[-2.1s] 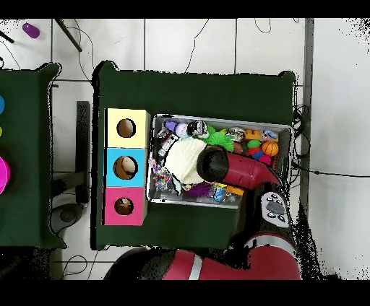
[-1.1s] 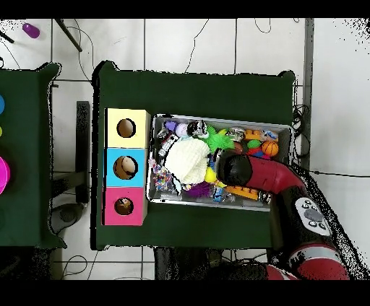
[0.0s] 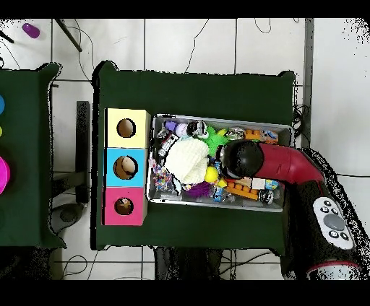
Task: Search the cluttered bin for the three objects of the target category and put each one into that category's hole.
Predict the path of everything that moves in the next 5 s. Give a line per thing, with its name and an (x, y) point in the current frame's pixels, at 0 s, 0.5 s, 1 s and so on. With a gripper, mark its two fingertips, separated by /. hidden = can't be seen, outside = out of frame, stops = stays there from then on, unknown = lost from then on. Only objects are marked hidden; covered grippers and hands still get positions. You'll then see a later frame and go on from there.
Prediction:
green spiky ball: (217, 144) (217, 144) (217, 144) (217, 144) hidden hidden hidden hidden hidden hidden (225, 156)
blue spiky ball: (219, 161) hidden hidden hidden (212, 157) (210, 153) (207, 151) (209, 149) (213, 148) (220, 147) (227, 138)
gripper: (232, 155)/(232, 155) (232, 149)/(232, 149) (229, 146)/(229, 146) (219, 150)/(219, 150) (211, 146)/(211, 146) (208, 139)/(208, 139) (210, 141)/(210, 141) (218, 136)/(218, 136) (222, 139)/(222, 139) (237, 142)/(237, 142) (246, 147)/(246, 147)

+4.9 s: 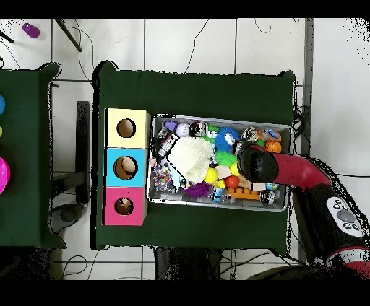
green spiky ball: (225, 156) (225, 154) (225, 154) (224, 154) (220, 154) stops
gripper: (244, 144)/(244, 144) (249, 149)/(249, 149) (248, 148)/(248, 148) (245, 148)/(245, 148) (229, 154)/(238, 154) (231, 156)/(242, 156) (230, 163)/(240, 163) (225, 171)/(236, 171) (223, 174)/(235, 174) (219, 174)/(230, 174) (212, 172)/(224, 172)

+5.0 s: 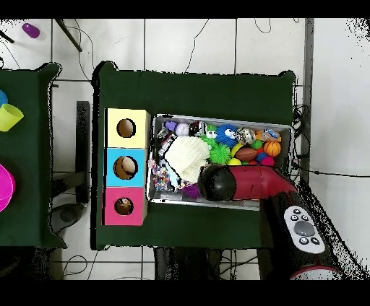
gripper: (212, 171)/(223, 171) (212, 152)/(223, 152) (215, 145)/(226, 145) (219, 146)/(230, 147) (223, 153)/(234, 153) (219, 155)/(230, 155) (216, 149)/(226, 149) (218, 146)/(218, 146) (217, 147)/(217, 147) (215, 154)/(215, 154) (217, 153)/(217, 153)

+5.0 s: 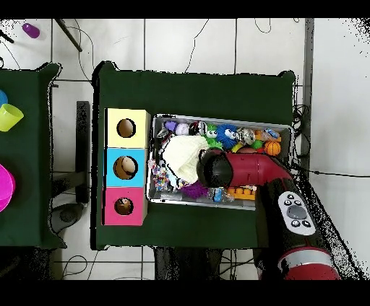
green spiky ball: (215, 153) hidden hidden hidden (247, 155) (246, 155) (229, 156) (222, 152) (222, 154) (222, 154) hidden
gripper: (217, 153)/(217, 153) (224, 154)/(224, 154) (231, 153)/(231, 153) (243, 153)/(243, 153) (253, 151)/(253, 151) (253, 148)/(253, 148) (245, 145)/(257, 147) (244, 143)/(256, 145) (238, 140)/(250, 141) (219, 141)/(231, 140) (203, 143)/(216, 142)

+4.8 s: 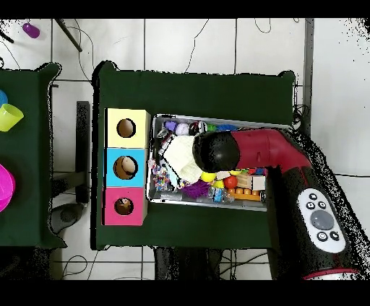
gripper: (211, 142)/(224, 141) (200, 146)/(213, 145) (196, 148)/(208, 147) (190, 144)/(201, 142) (193, 147)/(204, 147) (199, 148)/(199, 148) (202, 151)/(202, 151) (215, 162)/(215, 162) (223, 162)/(236, 165) (225, 160)/(238, 163) (220, 158)/(232, 161)

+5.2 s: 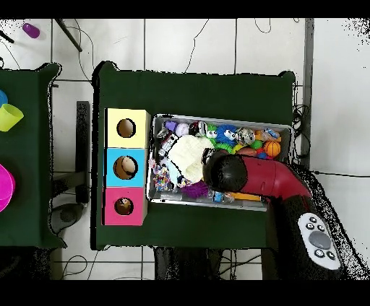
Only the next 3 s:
cream knitted cloth: (191, 158) (191, 158) (193, 158) (195, 155) (193, 157) (197, 162) (211, 163)
gripper: (215, 154)/(227, 156) (204, 151)/(215, 153) (199, 151)/(210, 153) (203, 145)/(212, 146) (206, 147)/(206, 147) (211, 162)/(211, 162) (228, 165)/(228, 165)

